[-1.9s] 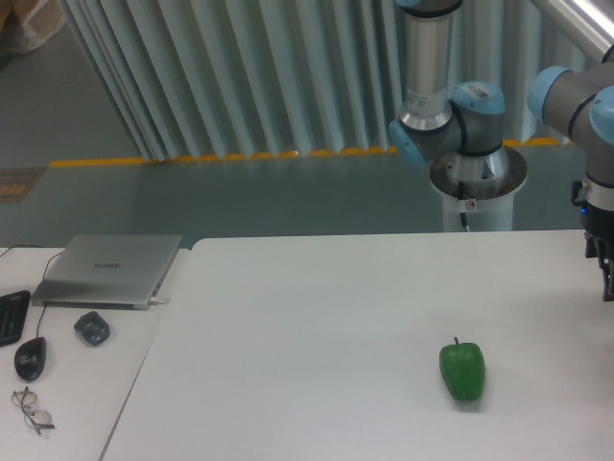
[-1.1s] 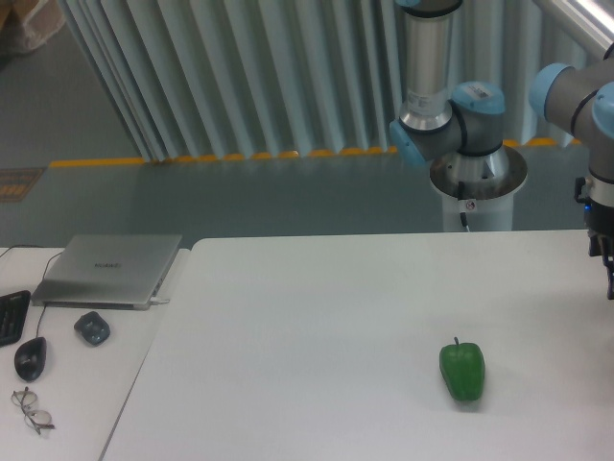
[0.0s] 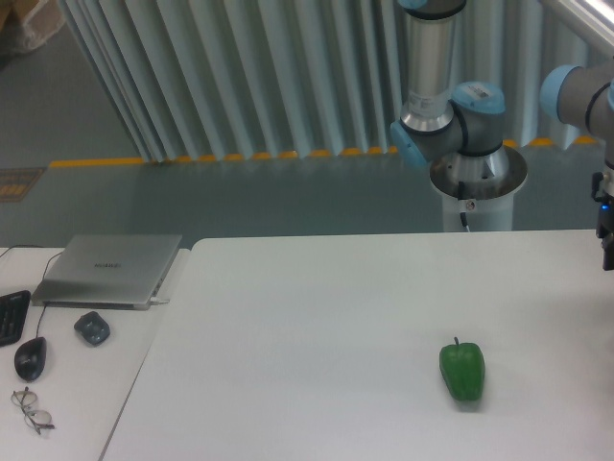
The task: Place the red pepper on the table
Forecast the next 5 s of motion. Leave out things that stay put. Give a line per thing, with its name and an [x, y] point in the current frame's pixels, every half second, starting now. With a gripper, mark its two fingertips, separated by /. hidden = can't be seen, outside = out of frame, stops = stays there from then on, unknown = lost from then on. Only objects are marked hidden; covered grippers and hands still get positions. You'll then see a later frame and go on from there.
yellow basket: hidden hidden hidden hidden hidden hidden hidden hidden [612, 358] [608, 344] [606, 335]
gripper: outside/[612, 270] outside outside outside outside outside outside outside outside outside outside

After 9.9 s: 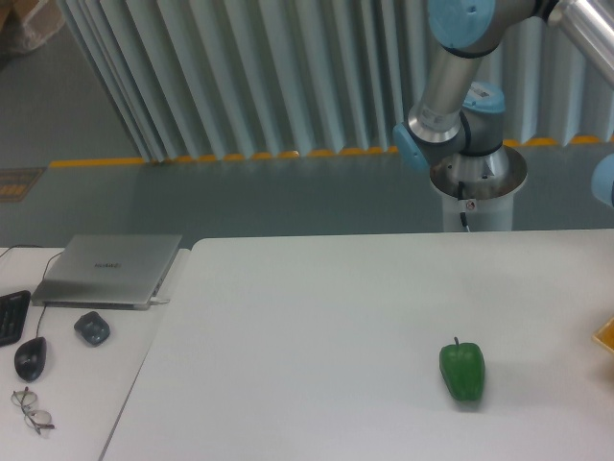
red bell pepper: hidden hidden hidden hidden hidden hidden hidden hidden [578, 378] [554, 387] [537, 393]
gripper: outside outside outside outside outside outside outside outside outside/[611, 360] [566, 402]/[550, 392] [544, 408]/[517, 389]

